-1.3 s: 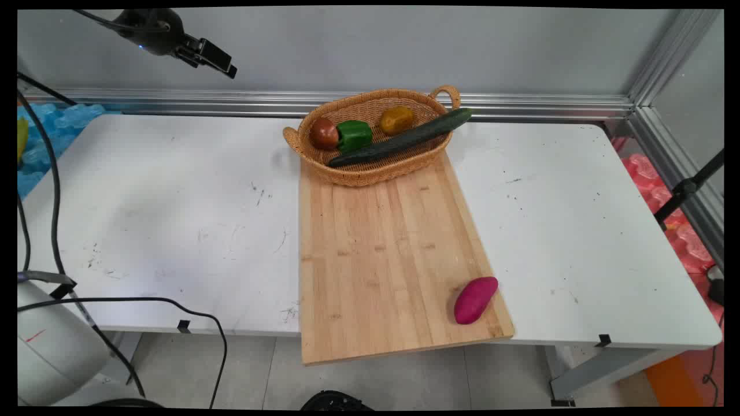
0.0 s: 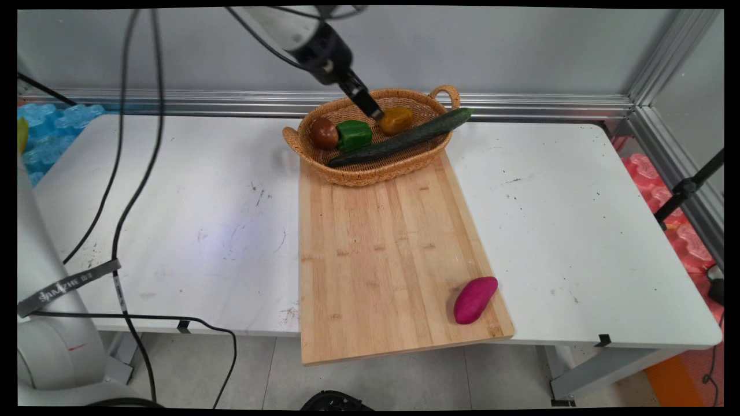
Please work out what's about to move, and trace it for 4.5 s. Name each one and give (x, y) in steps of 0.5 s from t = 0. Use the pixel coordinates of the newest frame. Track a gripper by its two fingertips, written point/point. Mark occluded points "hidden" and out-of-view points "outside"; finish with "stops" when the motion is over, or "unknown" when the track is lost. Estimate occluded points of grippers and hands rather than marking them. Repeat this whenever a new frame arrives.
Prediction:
dark green cucumber: (404, 140) (404, 140) (404, 140) (408, 131) (420, 115) (438, 105) (429, 136) (418, 164) (402, 186) (387, 208)
black robot gripper: (380, 118)/(373, 107) (400, 137)/(391, 120) (406, 147)/(398, 129) (410, 141)/(403, 125) (419, 126)/(413, 110) (437, 118)/(430, 102) (430, 150)/(423, 132) (422, 179)/(415, 159) (411, 201)/(403, 179) (400, 224)/(391, 199)

